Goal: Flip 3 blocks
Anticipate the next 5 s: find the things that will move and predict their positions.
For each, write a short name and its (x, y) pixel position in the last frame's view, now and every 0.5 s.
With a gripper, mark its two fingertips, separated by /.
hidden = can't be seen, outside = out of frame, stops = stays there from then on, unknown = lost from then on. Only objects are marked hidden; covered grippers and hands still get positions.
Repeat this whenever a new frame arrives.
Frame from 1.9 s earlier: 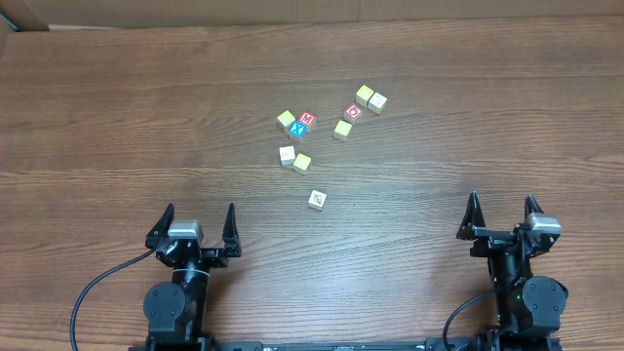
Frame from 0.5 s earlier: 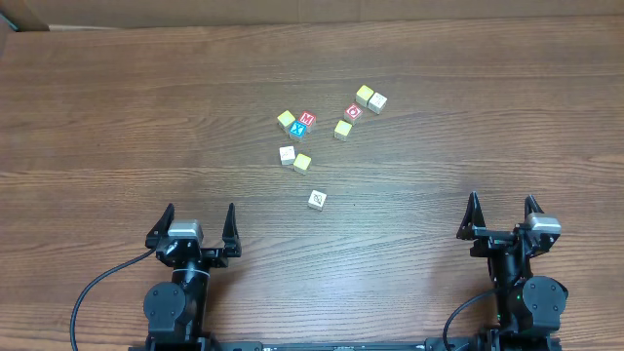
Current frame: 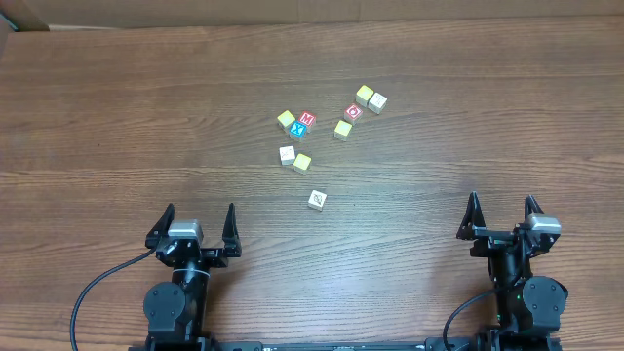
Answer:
robot's left gripper: (175, 206)/(227, 206) (175, 206)/(227, 206) (193, 204)/(241, 208) (200, 206)/(248, 211) (212, 157)/(257, 153) (221, 159)/(265, 153) (221, 160)/(265, 154) (221, 161)/(265, 155) (221, 161)/(265, 155) (221, 165)/(265, 159) (258, 178)/(298, 181)
robot's right gripper: (473, 194)/(525, 198) (473, 194)/(525, 198) (437, 210)/(486, 187) (423, 218)/(462, 190) (417, 207)/(446, 209) (419, 233)/(453, 246) (421, 250)/(457, 265) (421, 254)/(457, 269) (421, 247)/(457, 261) (429, 234)/(470, 243) (433, 218)/(475, 231)

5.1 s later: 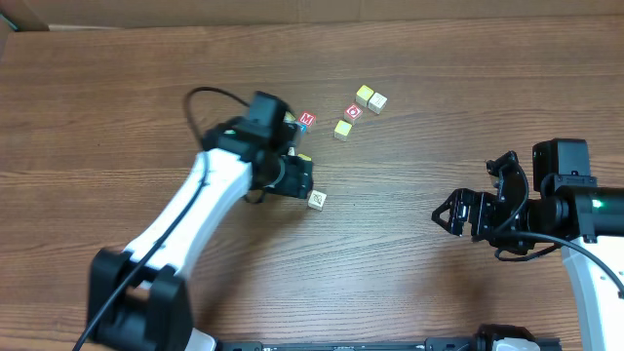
robot's left gripper: (273, 179)/(308, 185) (293, 186)/(319, 192) (305, 182)/(332, 192) (296, 180)/(321, 190) (227, 134)/(262, 135) (198, 139)/(232, 136) (200, 138)/(235, 134) stops
robot's right gripper: (433, 217)/(475, 230) (434, 218)/(476, 232) (434, 219)/(477, 233) (424, 220)/(466, 232) (326, 239)/(366, 242) (306, 198)/(343, 214) (300, 194)/(327, 210) (310, 201)/(330, 212) (319, 193)/(339, 200) (327, 197)/(338, 201) (344, 213)/(355, 215)

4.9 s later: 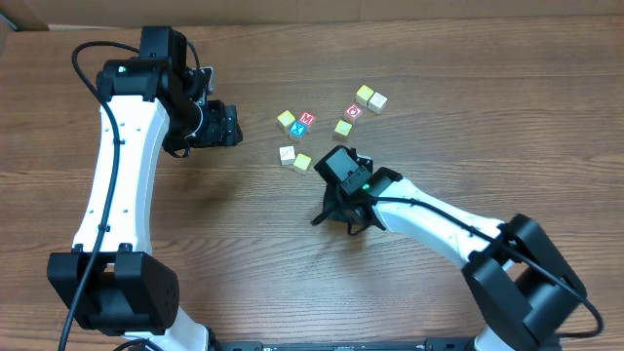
robot's left gripper: (199, 142)/(238, 137) (200, 142)/(238, 137) (200, 143)/(238, 138) (199, 142)/(238, 138) (199, 142)/(238, 138) (199, 142)/(239, 137) (205, 141)/(241, 138) (271, 161)/(306, 168) (287, 179)/(316, 187) (299, 168)/(316, 174) (303, 164)/(317, 169)
robot's right gripper: (337, 208)/(348, 210) (340, 246)/(352, 246) (359, 240)/(369, 242) (361, 242)/(372, 244) (353, 240)/(368, 243) (355, 242)/(377, 245) (340, 188)/(391, 195) (343, 207)/(394, 209) (365, 215)/(417, 214) (372, 226)/(424, 227) (372, 227)/(424, 227)

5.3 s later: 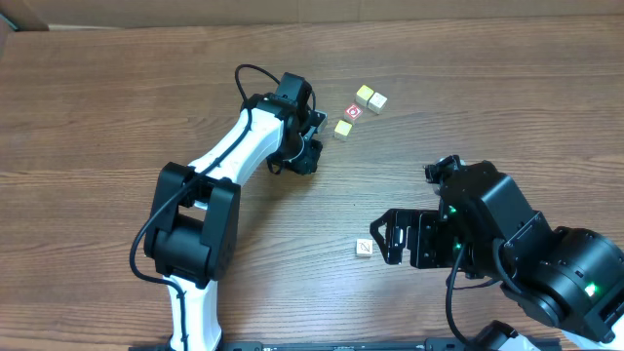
robot's left gripper: (306, 165)/(309, 167) (299, 154)/(303, 155) (305, 156)/(309, 157) (316, 234)/(320, 235) (331, 254)/(334, 254) (340, 253)/(343, 253) (346, 253)/(350, 253) (343, 252)/(346, 252) (342, 252)/(346, 252) (336, 250)/(352, 252) (341, 247)/(353, 249)
robot's right gripper: (373, 229)/(425, 229) (374, 230)/(426, 230) (401, 230)/(454, 241) (421, 229)/(476, 246) (421, 235)/(477, 251) (419, 237)/(474, 253) stops

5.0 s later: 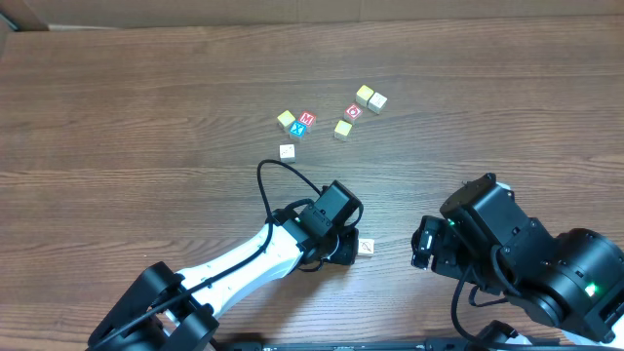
robot's left gripper: (341, 247)/(353, 249) (345, 245)/(353, 246) (341, 241)/(349, 242) (315, 186)/(339, 187) (291, 162)/(314, 162) (273, 157)/(298, 156) (275, 153)/(299, 152) (280, 161)/(297, 160) (284, 143)/(298, 143) (280, 147)/(298, 148) (281, 154)/(296, 154)
robot's right gripper: (415, 240)/(470, 256) (414, 241)/(469, 256) (414, 241)/(469, 256) (411, 241)/(470, 254) (407, 241)/(465, 251) (407, 242)/(465, 252) (405, 244)/(463, 254) (402, 248)/(460, 257) (401, 249)/(458, 258) stops

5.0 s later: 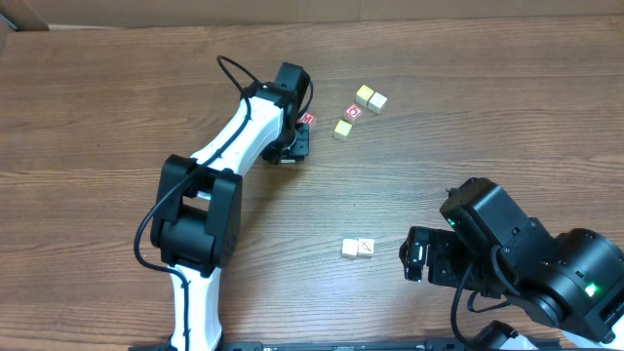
white wooden block: (287, 153) (287, 153) hidden hidden hidden hidden (337, 247) (338, 247) (338, 247) hidden hidden
robot's left gripper: (281, 154)/(296, 154) (287, 153)/(291, 153) (278, 157)/(283, 157) (292, 226)/(297, 227) (306, 251)/(311, 252) (317, 245)/(321, 245) (332, 244)/(336, 244) (332, 245)/(337, 246) (331, 248)/(335, 248) (321, 254)/(336, 253) (323, 250)/(339, 250)

